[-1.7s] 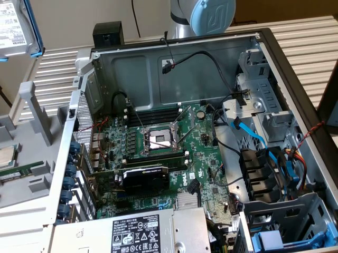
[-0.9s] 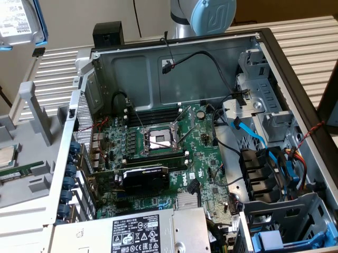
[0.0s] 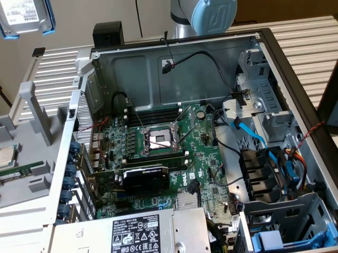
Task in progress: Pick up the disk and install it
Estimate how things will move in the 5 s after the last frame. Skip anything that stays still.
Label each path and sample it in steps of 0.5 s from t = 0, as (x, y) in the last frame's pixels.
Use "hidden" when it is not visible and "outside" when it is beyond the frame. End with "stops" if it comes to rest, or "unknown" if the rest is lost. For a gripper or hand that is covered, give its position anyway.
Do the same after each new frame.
hard disk in blue caddy: (25, 17) (28, 15) (32, 13) (37, 12) (40, 11) (42, 10) (44, 10) (45, 10) (47, 9) (51, 9) (56, 9)

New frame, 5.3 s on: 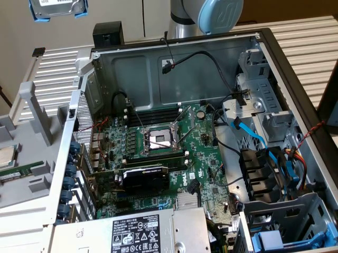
hard disk in blue caddy: (58, 8) (62, 8) (66, 8) (67, 9) (71, 9) (76, 8) (81, 8) (85, 8) (87, 8) (90, 8) (92, 8)

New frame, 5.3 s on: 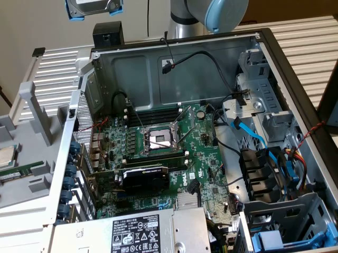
hard disk in blue caddy: (94, 8) (95, 9) (98, 10) (102, 10) (105, 11) (109, 11) (113, 12) (116, 13) (119, 13) (123, 14) (128, 14)

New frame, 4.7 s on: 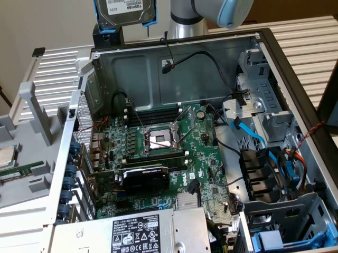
hard disk in blue caddy: (125, 14) (130, 14) (132, 15) (136, 16) (140, 16) (145, 15) (150, 16) (153, 16) (156, 17) (159, 17) (161, 17)

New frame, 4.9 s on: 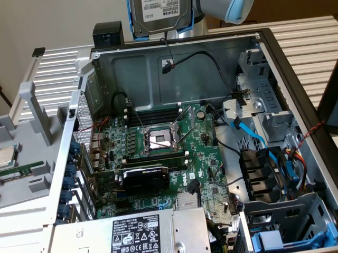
hard disk in blue caddy: (160, 17) (163, 18) (167, 18) (170, 18) (172, 19) (175, 20) (176, 21) (176, 21) (177, 23) stops

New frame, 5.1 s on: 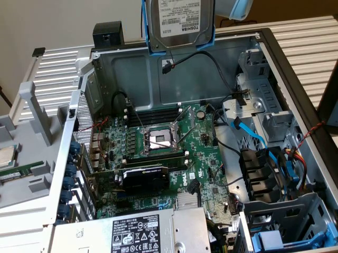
hard disk in blue caddy: (179, 24) (183, 24) (186, 24) (189, 25) (191, 26) (192, 27) (193, 28) (195, 29) (197, 30) (200, 30) (202, 30)

